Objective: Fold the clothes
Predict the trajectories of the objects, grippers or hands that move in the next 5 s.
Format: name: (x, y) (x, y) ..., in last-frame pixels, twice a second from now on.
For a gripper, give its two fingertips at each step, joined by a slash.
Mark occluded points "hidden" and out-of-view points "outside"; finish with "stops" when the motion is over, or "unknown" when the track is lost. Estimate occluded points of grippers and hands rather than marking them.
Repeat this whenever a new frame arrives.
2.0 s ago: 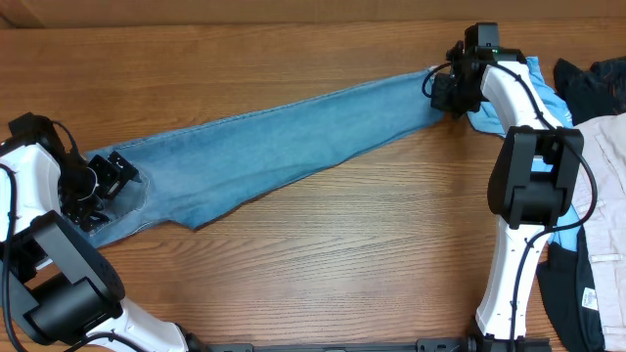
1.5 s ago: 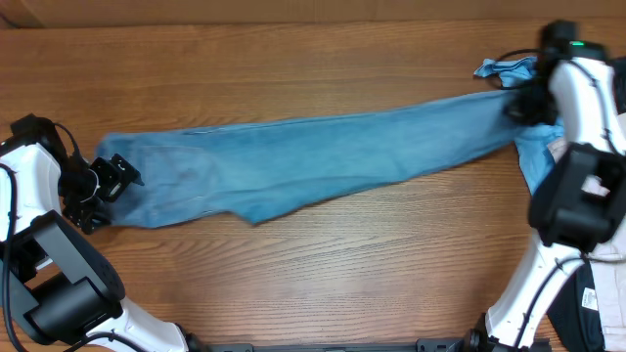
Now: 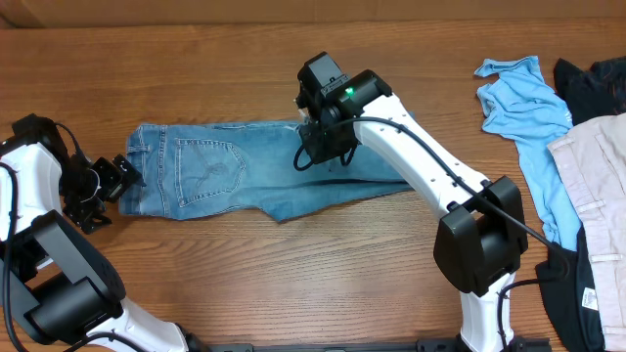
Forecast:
robot's left gripper: (112, 220)/(144, 184) (112, 220)/(144, 184) (111, 218)/(143, 182) (111, 218)/(143, 182) (111, 218)/(143, 182) (111, 218)/(144, 182) (112, 220)/(144, 184) (90, 191)/(126, 158) (117, 192)/(150, 165) (130, 183)/(147, 169) (141, 176)/(142, 175)
robot's right gripper: (319, 153)/(320, 153) (306, 158)/(322, 151) (301, 160)/(322, 152) (294, 192)/(314, 182) (309, 182)/(310, 181) (294, 155)/(294, 155) (284, 168)/(304, 158) (320, 153)/(344, 144) (324, 150)/(348, 142) stops

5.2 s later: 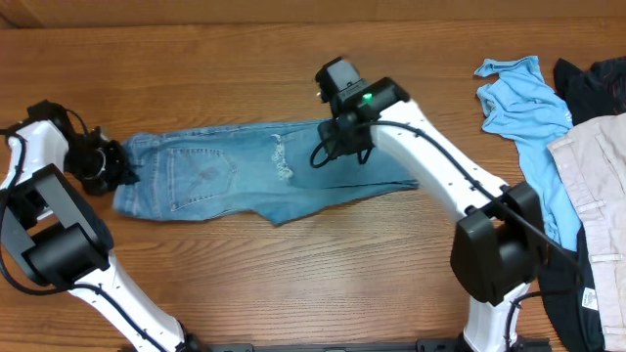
blue jeans: (264, 167) (187, 162) (211, 152) (255, 152) (260, 152) (276, 154) (285, 154) (292, 156) (294, 156) (290, 157) (286, 158)
robot's left gripper: (133, 180)/(134, 179) (39, 137)/(39, 137) (164, 81)/(164, 81) (226, 84)/(226, 84) (241, 90)/(242, 89) (291, 97)/(292, 97) (311, 100)/(311, 99) (318, 108)/(319, 108) (317, 109)/(320, 108) (308, 114)/(336, 106) (234, 107)/(263, 100)
robot's right gripper: (335, 144)/(361, 137) (383, 127)/(410, 125) (372, 137)/(396, 136) (338, 170)/(361, 166) (338, 172)/(360, 169) (338, 173)/(361, 169) (338, 173)/(361, 170) (339, 177)/(363, 173) (350, 141)/(380, 138) (391, 119)/(423, 122) (342, 140)/(372, 139)

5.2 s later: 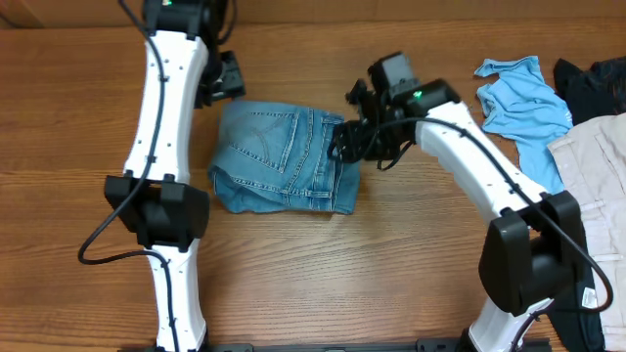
blue jeans: (284, 158) (287, 159) (291, 160) (304, 160) (312, 159) (316, 163) (314, 168) (313, 169) (313, 169) (313, 180) (314, 184)
robot's left gripper: (203, 105)/(232, 97) (191, 105)/(220, 97) (203, 102)/(210, 100) (253, 131)/(253, 131) (262, 155)/(263, 155) (282, 201)/(282, 201) (287, 214)/(287, 214) (274, 154)/(300, 156) (233, 109)/(258, 110) (232, 177)/(250, 175) (234, 201)/(249, 199)
robot's right gripper: (329, 157)/(358, 155) (316, 179)/(342, 180) (343, 181)/(343, 181) (363, 174)/(363, 174) (370, 172)/(370, 172) (372, 171)/(373, 171) (375, 162)/(379, 162) (397, 140)/(413, 140) (374, 153)/(393, 154) (364, 187)/(381, 189) (385, 156)/(405, 158)

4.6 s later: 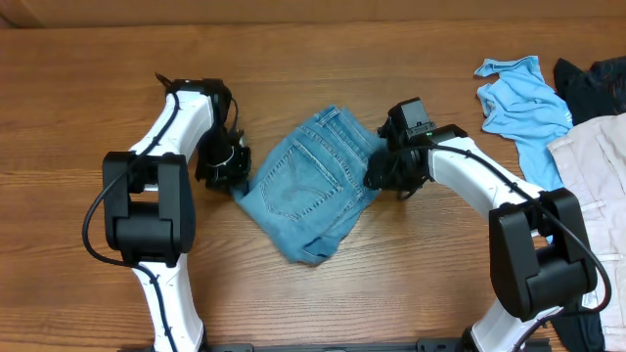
blue jeans: (313, 183) (315, 184) (315, 184) (315, 184) (319, 191) (233, 179) (138, 164) (101, 160) (101, 160) (101, 160) (86, 163)
robot's left gripper: (233, 193)/(247, 191) (232, 186)/(254, 184) (258, 112)/(294, 115) (292, 138)/(317, 141) (314, 151)/(315, 151) (207, 150)/(209, 150) (85, 149)/(87, 147) (31, 118)/(68, 87) (164, 114)/(204, 96) (178, 170)/(221, 157) (141, 199)/(183, 182)
robot's right gripper: (367, 182)/(384, 183) (385, 157)/(406, 158) (386, 159)/(408, 161) (386, 162)/(409, 164) (391, 171)/(417, 172) (405, 137)/(435, 139) (407, 142)/(437, 143) (405, 143)/(435, 145) stops

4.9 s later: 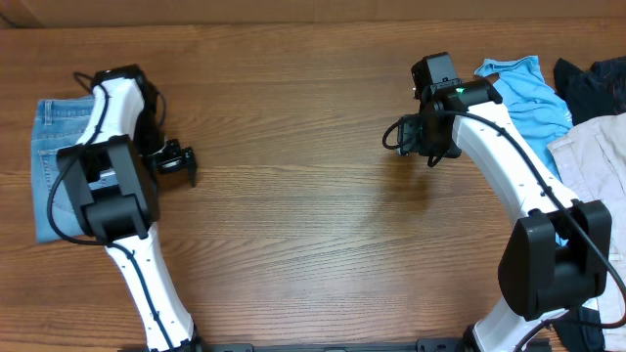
blue jeans: (90, 164) (70, 160) (56, 156) stops
robot's left gripper: (148, 198)/(191, 183) (111, 181)/(153, 164) (81, 164)/(125, 149) (104, 171)/(142, 155) (147, 144)/(187, 129) (163, 101)/(214, 94) (161, 95)/(214, 94) (158, 149)/(215, 151) (135, 199)/(200, 195) (138, 205)/(201, 201) (138, 205)/(201, 201)
robot's right gripper: (405, 147)/(435, 148) (405, 147)/(435, 148) (405, 148)/(436, 150) (405, 146)/(435, 148) (394, 133)/(439, 136) (398, 79)/(449, 81) (438, 70)/(496, 78) (447, 149)/(501, 158) (454, 188)/(507, 200) stops

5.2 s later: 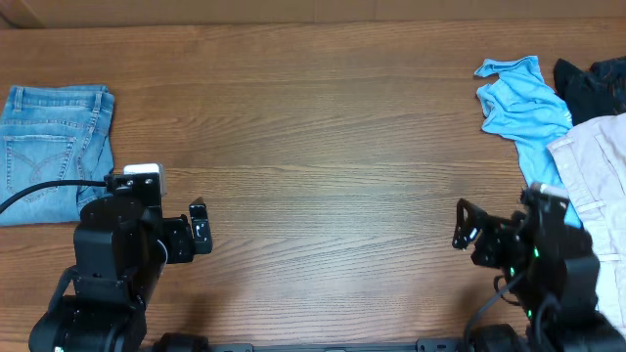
robot's left gripper: (138, 205)/(201, 201) (138, 206)/(201, 201) (138, 206)/(201, 201) (138, 206)/(201, 201) (138, 206)/(201, 201) (138, 206)/(201, 201) (140, 229)/(201, 224) (164, 208)/(218, 207) (173, 204)/(227, 209) stops
robot's right gripper: (460, 203)/(513, 214) (465, 199)/(518, 201) (454, 193)/(507, 191) (449, 198)/(501, 195) stops

